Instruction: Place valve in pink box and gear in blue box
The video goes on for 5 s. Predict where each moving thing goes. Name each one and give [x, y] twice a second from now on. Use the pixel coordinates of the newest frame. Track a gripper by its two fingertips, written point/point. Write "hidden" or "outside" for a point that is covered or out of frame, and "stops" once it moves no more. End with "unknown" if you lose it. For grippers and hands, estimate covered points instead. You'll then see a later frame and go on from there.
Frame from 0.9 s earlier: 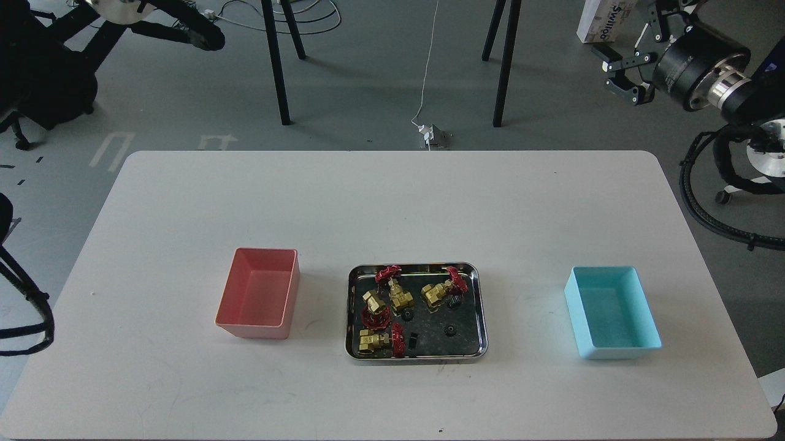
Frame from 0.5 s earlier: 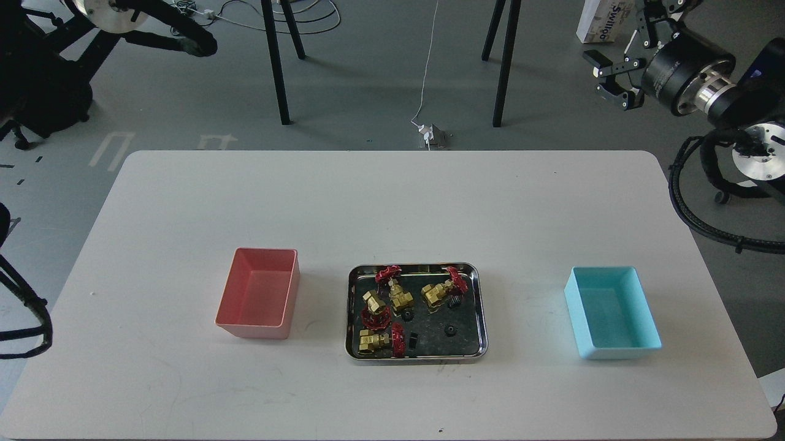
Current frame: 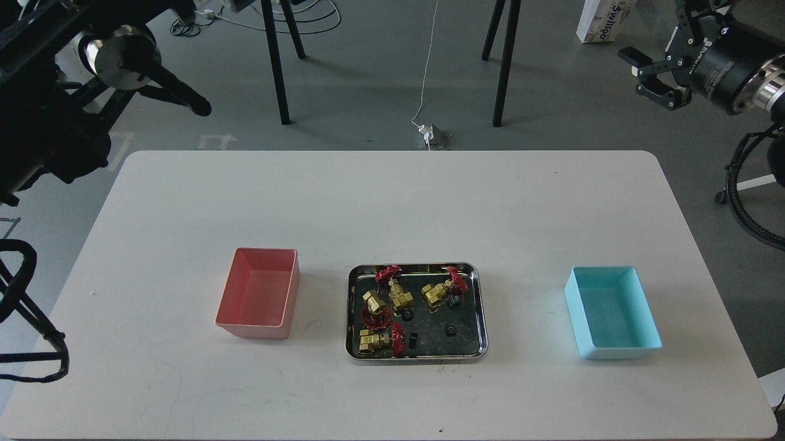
brass valve with red handwheel: [375, 310] [375, 310] [375, 310] [375, 310] [375, 310] [375, 310] [375, 310] [373, 288] [312, 263] [268, 260] [256, 272]
robot's left gripper: outside [415, 38]/[371, 39] [431, 55]/[396, 62] [422, 231]/[390, 185] [386, 292]/[354, 255] [394, 315]/[364, 281] [384, 309]/[373, 298] [377, 291]/[374, 287] [312, 260]/[307, 257] [269, 259]/[262, 255] [259, 270]/[245, 262]
robot's right gripper: outside/[621, 47] outside/[678, 19] outside outside outside outside outside outside outside outside outside

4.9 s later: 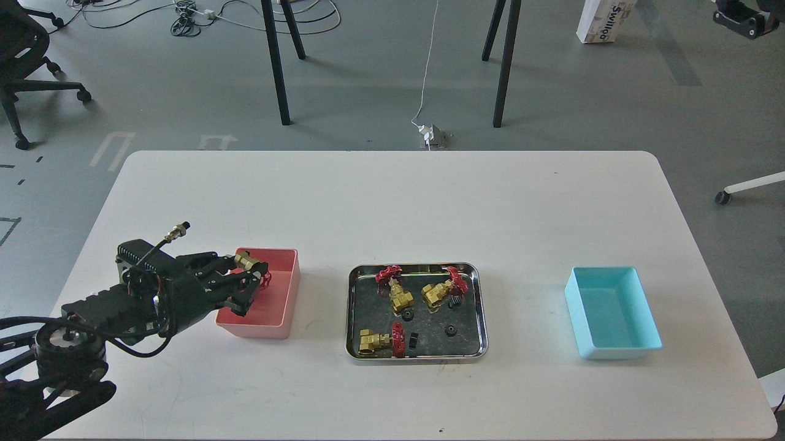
brass valve with red handwheel: [253, 268] [270, 288] [268, 294] stops
small black gear: [450, 330] [450, 330] [450, 330] [450, 330] hidden hidden hidden hidden [435, 327] [494, 291] [600, 285]
robot's left gripper: [254, 266]/[243, 260] [279, 268]/[243, 251] [187, 49]/[154, 69] outside outside outside outside outside outside outside outside
robot's right gripper: outside outside [554, 57]/[578, 95] [458, 313]/[497, 294] [438, 358]/[470, 326] [427, 350]/[455, 323] [431, 337]/[456, 315] [436, 344]/[451, 331] [446, 339]/[451, 334] [461, 291]/[465, 289] [614, 285]/[621, 285]

